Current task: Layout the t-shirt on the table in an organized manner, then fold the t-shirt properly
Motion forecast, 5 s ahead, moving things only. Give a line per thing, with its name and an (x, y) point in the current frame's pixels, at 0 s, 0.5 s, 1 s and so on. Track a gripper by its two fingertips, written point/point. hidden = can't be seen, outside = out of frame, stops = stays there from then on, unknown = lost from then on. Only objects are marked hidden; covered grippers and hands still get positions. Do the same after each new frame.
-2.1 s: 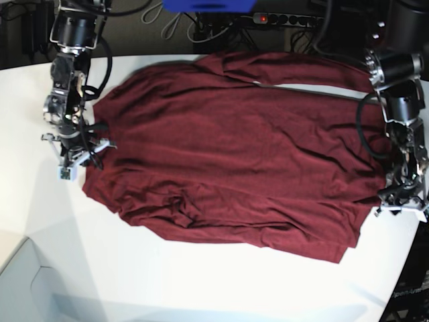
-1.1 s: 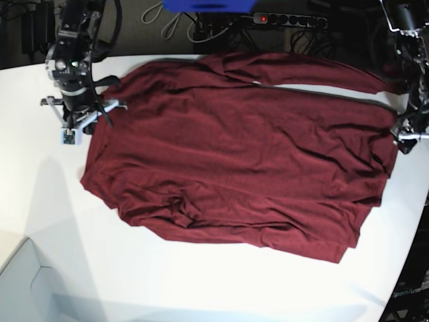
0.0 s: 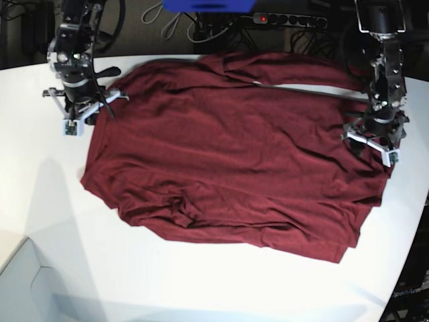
robot's left gripper: (378, 152)/(355, 158) (380, 151)/(357, 158) (387, 150)/(366, 158) (383, 156)/(383, 156) (404, 161)/(403, 161) (408, 150)/(394, 160) (418, 141)/(407, 153) outside/(415, 158) (416, 107)/(402, 117) (419, 93)/(405, 102) (413, 81)/(400, 91)
robot's right gripper: (94, 125)/(92, 125) (94, 125)/(92, 125) (94, 125)/(92, 125) (94, 125)/(92, 125) (94, 125)/(92, 125) (92, 125)/(90, 125) (96, 117)/(94, 117) (101, 120)/(82, 118) (107, 105)/(78, 104) (125, 90)/(97, 91) (126, 90)/(98, 91)

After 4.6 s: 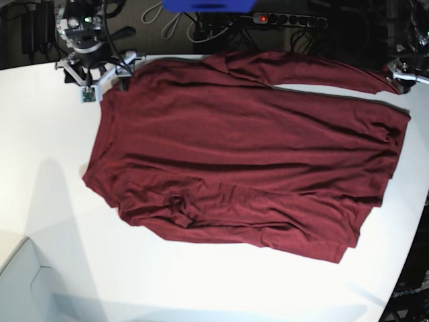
robot's left gripper: (416, 83)/(402, 92) (409, 83)/(396, 93) (401, 89)/(394, 94) (403, 105)/(397, 110) (416, 123)/(410, 129) (421, 123)/(411, 131) (424, 118)/(407, 131) (411, 110)/(391, 128) (410, 115)/(391, 133) (403, 122)/(395, 130) (399, 126)/(397, 127)
robot's right gripper: (125, 89)/(97, 91) (126, 90)/(98, 91) (124, 90)/(96, 91) (124, 91)/(96, 93) (124, 95)/(95, 97) (122, 95)/(93, 97) (121, 99)/(93, 100) (121, 103)/(93, 105) (119, 106)/(90, 108) (119, 111)/(90, 113) (123, 102)/(94, 104)

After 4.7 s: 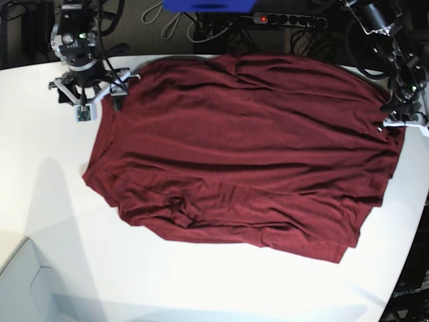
dark red t-shirt: (244, 154) (244, 154) (244, 154) (244, 154) (246, 165) (249, 182) (251, 200) (253, 224) (249, 244) (247, 263) (252, 263)
robot's left gripper: (399, 125)/(398, 127) (399, 126)/(397, 127) (399, 126)/(397, 127) (400, 126)/(398, 127) (413, 139)/(412, 140) outside outside (427, 277)/(426, 279) outside outside outside
robot's right gripper: (119, 111)/(90, 112) (140, 93)/(111, 97) (160, 78)/(131, 84) (165, 69)/(139, 73) (150, 74)/(149, 75) (123, 119)/(122, 119) (103, 198)/(102, 198) (93, 261)/(92, 260) (87, 286)/(86, 286) outside outside

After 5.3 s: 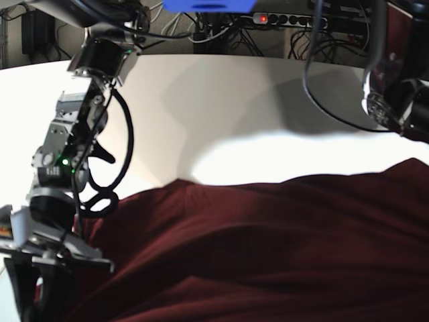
dark red t-shirt: (258, 254) (249, 237) (243, 236) (236, 254) (227, 247) (217, 240) (209, 235) (207, 235) (207, 235) (207, 235) (205, 230)
robot's left gripper: outside outside outside outside outside (421, 320)/outside (413, 283)/(385, 309) (419, 235)/(391, 257) (420, 223)/(390, 241) (427, 192)/(401, 214) outside/(405, 209)
robot's right gripper: outside (21, 316)/(19, 315) (44, 298)/(42, 298) outside outside outside/(79, 321) (91, 280)/(74, 274) (118, 203)/(99, 200) (170, 164)/(146, 162) (159, 177)/(153, 176) (176, 207)/(175, 208)

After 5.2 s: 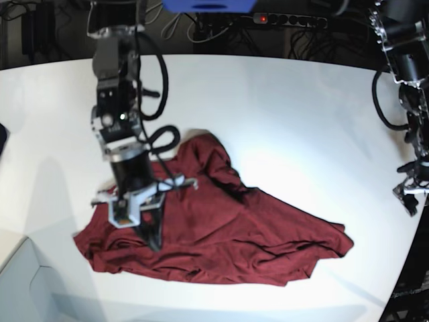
dark red t-shirt: (204, 229) (204, 229) (204, 229) (204, 229) (203, 230) (196, 234) (191, 237) (191, 237) (191, 237) (208, 227) (236, 208)
robot's left gripper: outside/(409, 217) (424, 195)/(396, 216) (420, 167)/(393, 187) outside/(407, 171) (428, 148)/(404, 171) (428, 151)/(404, 174) (342, 211)/(304, 219) (250, 207)/(213, 218) (253, 213)/(227, 222) (250, 202)/(250, 202) (338, 144)/(338, 144)
robot's right gripper: (157, 247)/(156, 247) (201, 206)/(187, 210) (233, 197)/(214, 204) (233, 203)/(215, 210) (214, 219)/(213, 219) (140, 279)/(139, 279) (141, 253)/(120, 251) (135, 194)/(114, 194) (133, 177)/(111, 177) (132, 176)/(110, 176) (132, 173)/(110, 173)

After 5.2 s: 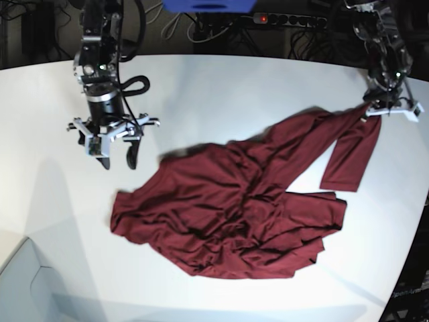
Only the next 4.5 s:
dark red t-shirt: (247, 201) (253, 188) (253, 187) (234, 183) (221, 182) (219, 186) (216, 188) (210, 185) (206, 184) (206, 184)
robot's left gripper: (381, 109)/(381, 109) (392, 104)/(392, 105) (413, 115)/(413, 131) (386, 163)/(381, 179) (388, 153)/(380, 167) (426, 131)/(421, 147) outside (408, 121)/(398, 134) (396, 119)/(386, 131) (391, 130)/(390, 130)
robot's right gripper: (134, 169)/(112, 169) (188, 144)/(165, 148) (193, 138)/(172, 142) (114, 155)/(95, 154) (68, 175)/(48, 171) (168, 130)/(148, 132) (114, 142)/(95, 141) stops

